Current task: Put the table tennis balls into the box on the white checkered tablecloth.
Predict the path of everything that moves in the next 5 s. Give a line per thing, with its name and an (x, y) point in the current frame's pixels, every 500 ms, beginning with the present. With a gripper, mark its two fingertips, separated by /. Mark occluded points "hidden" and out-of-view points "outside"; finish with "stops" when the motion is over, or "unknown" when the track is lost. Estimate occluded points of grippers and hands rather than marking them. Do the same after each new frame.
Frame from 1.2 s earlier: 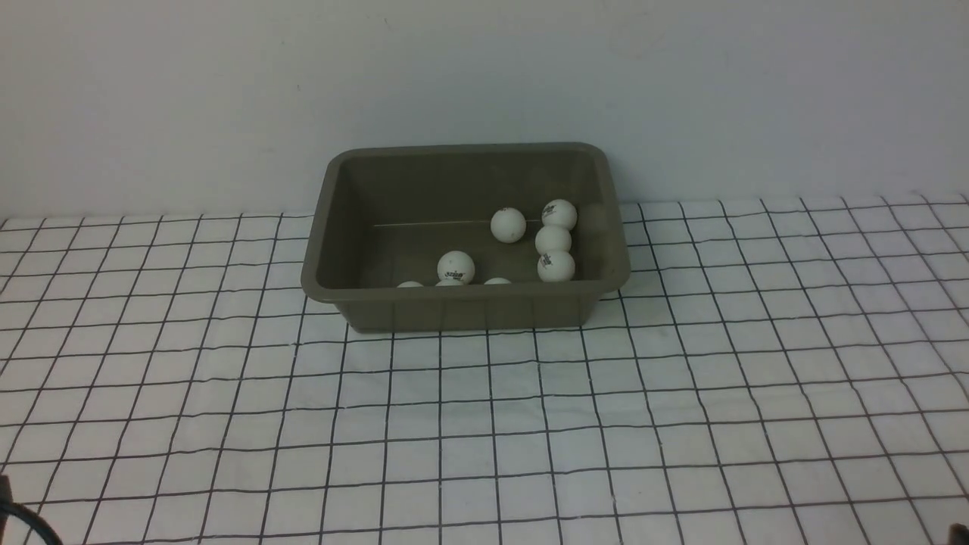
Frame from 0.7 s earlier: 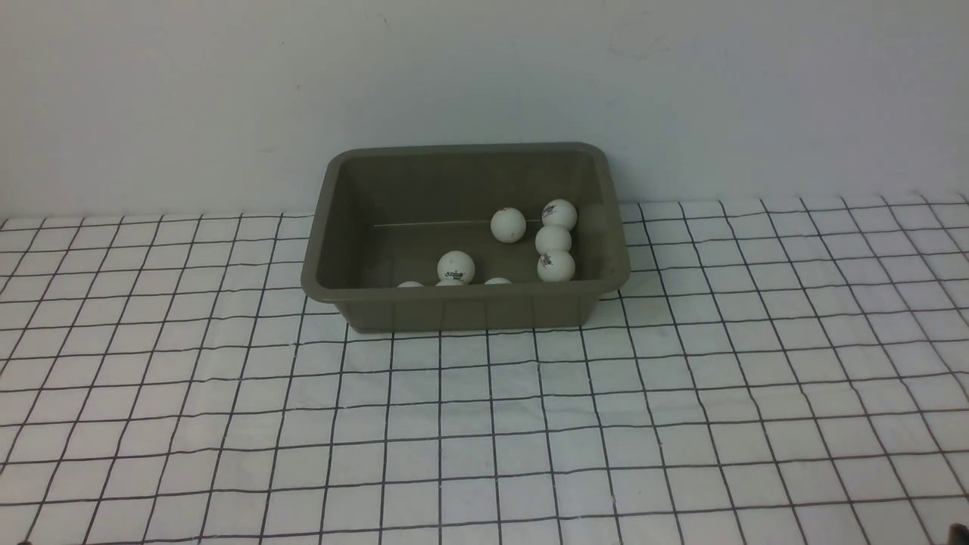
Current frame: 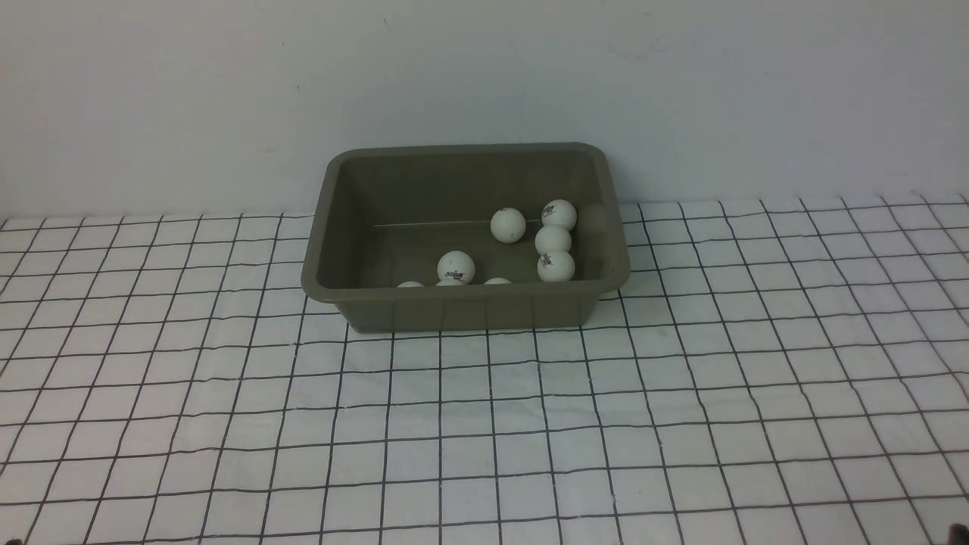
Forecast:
robot's right gripper: (967, 543)/outside (967, 543)/outside (967, 543)/outside (967, 543)/outside outside outside outside outside outside stops

